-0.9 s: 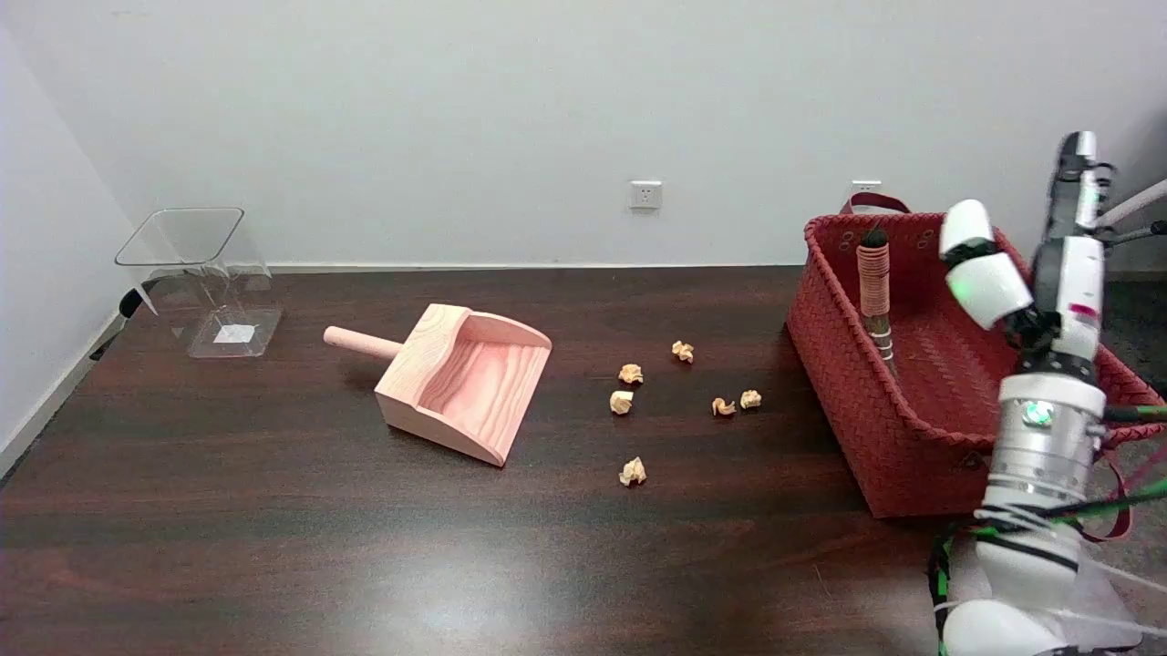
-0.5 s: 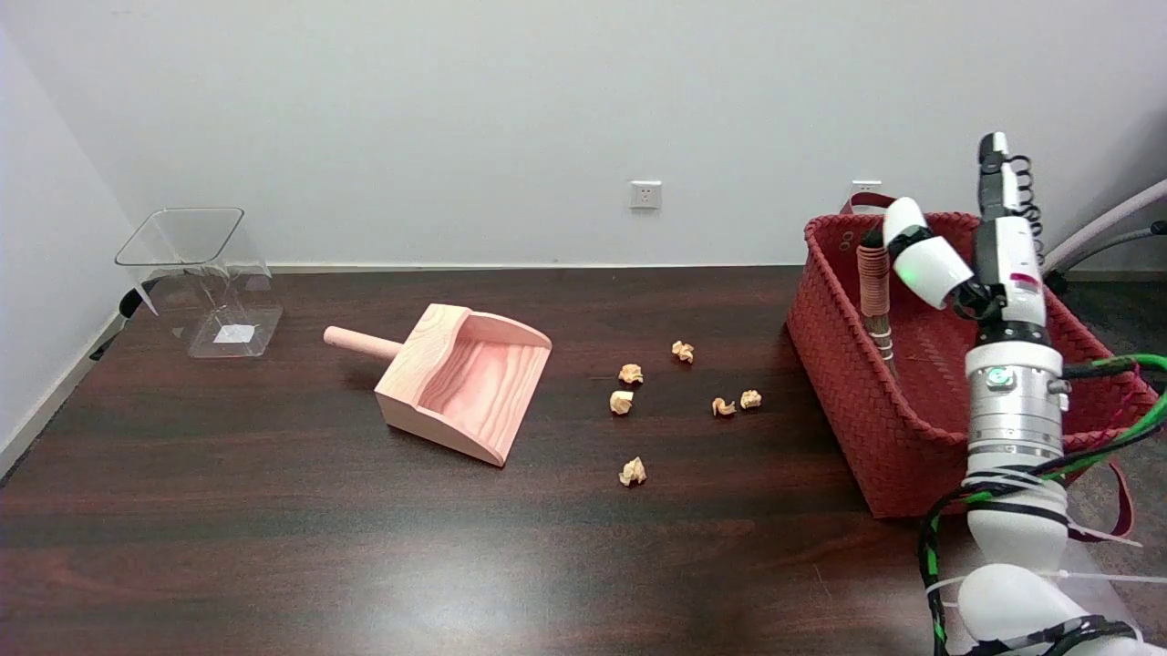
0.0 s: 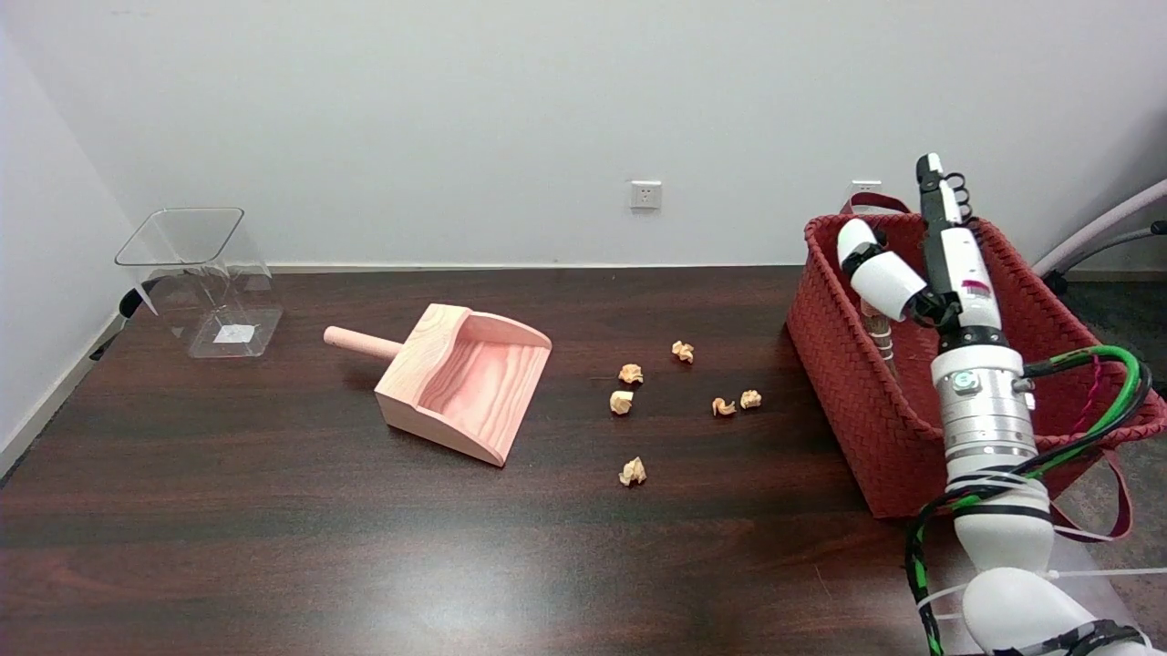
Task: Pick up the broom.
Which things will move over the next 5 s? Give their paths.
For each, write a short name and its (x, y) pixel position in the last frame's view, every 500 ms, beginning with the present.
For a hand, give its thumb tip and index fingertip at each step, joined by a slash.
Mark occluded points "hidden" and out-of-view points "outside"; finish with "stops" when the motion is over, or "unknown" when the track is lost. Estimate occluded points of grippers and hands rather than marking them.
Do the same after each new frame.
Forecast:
small broom with cord-wrapped handle: (879, 332) (879, 332) (879, 332) (879, 332) (880, 332) (891, 334) (907, 330) (922, 313) (934, 293) (928, 275) (914, 270)
white five-fingered robot hand: (852, 224)/(930, 159) (841, 239)/(914, 179) (837, 251)/(904, 197) (829, 253)/(891, 203) (828, 253)/(858, 222) (830, 249)/(846, 243) (839, 232)/(862, 242) (862, 201)/(884, 215) (883, 162)/(904, 177) (882, 118)/(903, 132) (864, 98)/(886, 113)

